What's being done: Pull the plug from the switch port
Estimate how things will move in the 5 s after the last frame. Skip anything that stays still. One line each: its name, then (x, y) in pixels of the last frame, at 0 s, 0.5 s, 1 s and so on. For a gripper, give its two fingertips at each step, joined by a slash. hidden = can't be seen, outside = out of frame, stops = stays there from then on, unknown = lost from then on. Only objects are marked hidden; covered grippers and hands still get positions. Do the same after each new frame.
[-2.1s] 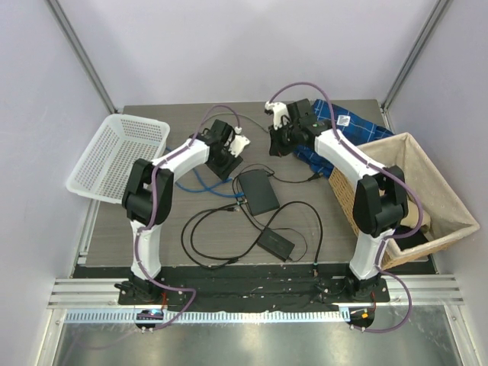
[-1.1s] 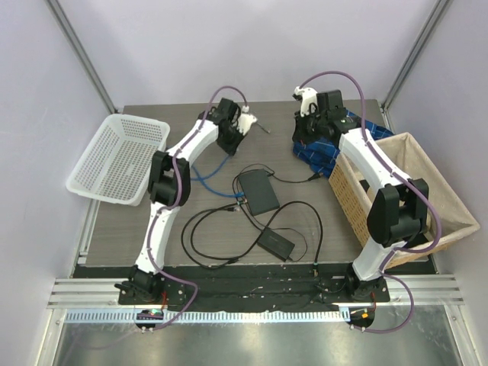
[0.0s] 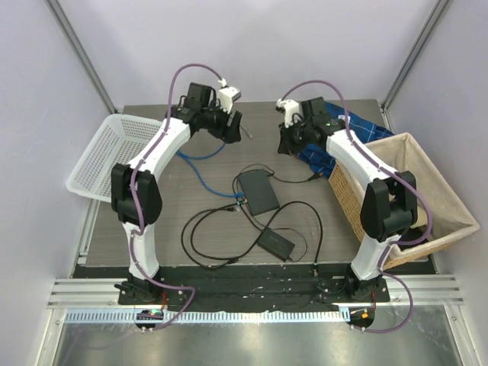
robot's left gripper: (227, 130)/(240, 139) (232, 185)/(241, 185) (236, 191)/(243, 190) (237, 192)/(243, 190) (237, 192)/(243, 192) (236, 194)/(241, 194) (237, 195)/(244, 193) (227, 195)/(234, 193) (232, 173)/(238, 171) (243, 185)/(249, 182) (244, 186)/(248, 184)
robot's right gripper: (279, 151)/(279, 151) (263, 178)/(263, 178) (262, 192)/(262, 192) (261, 191)/(261, 191) (261, 191)/(261, 191) (261, 191)/(261, 191) (261, 191)/(261, 191) (262, 190)/(262, 190) (262, 190)/(262, 190) stops

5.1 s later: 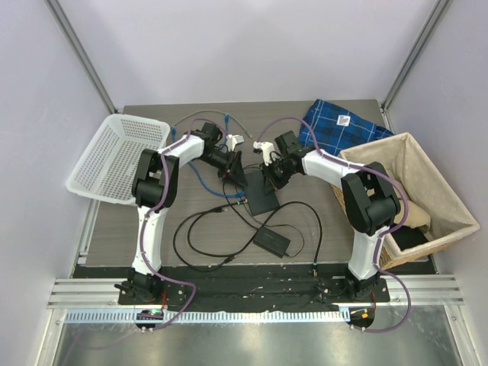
robot's left gripper: (244, 186)/(248, 184) (236, 185)/(243, 184) (224, 188)/(234, 187) (236, 176)/(243, 175) (245, 185)/(249, 183) (242, 192)/(246, 190) (243, 190)/(246, 189) (241, 191)/(245, 190) (243, 194)/(246, 194) stops

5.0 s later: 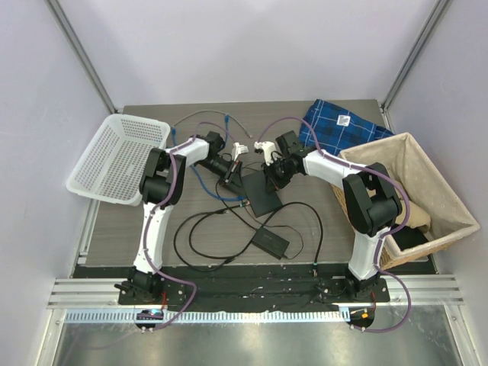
blue ethernet cable: (205, 160) (204, 163) (202, 146) (202, 140) stops
robot's left gripper: (244, 196)/(245, 196) (241, 203)/(242, 202) (226, 161)/(227, 161) (211, 117)/(212, 116) (209, 128)/(219, 126) (230, 167)/(239, 168) (238, 189)/(248, 190) (237, 189)/(247, 191) (241, 194)/(247, 195) (242, 200)/(247, 201) (246, 205)/(250, 205)
robot's right gripper: (268, 191)/(268, 191) (268, 191)/(268, 191) (267, 191)/(267, 191) (267, 189)/(267, 189) (265, 186)/(265, 186) (266, 188)/(266, 188) (277, 203)/(277, 203) (280, 210)/(280, 210) (275, 205)/(275, 205) stops

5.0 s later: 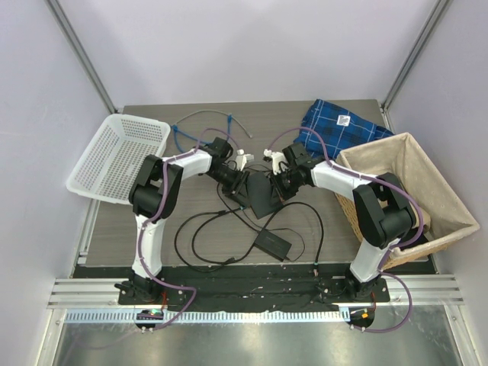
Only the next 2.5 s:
black ethernet cable: (256, 233) (256, 233) (256, 233) (253, 219) (251, 206) (254, 221)
robot's left gripper: (246, 205)/(250, 206) (248, 206)/(248, 206) (249, 206)/(249, 206) (238, 208)/(239, 208) (212, 112)/(216, 116) (182, 106)/(207, 120)
robot's right gripper: (271, 203)/(271, 203) (271, 202)/(271, 202) (271, 202)/(271, 202) (271, 201)/(271, 201) (272, 165)/(273, 164) (295, 143)/(316, 136)

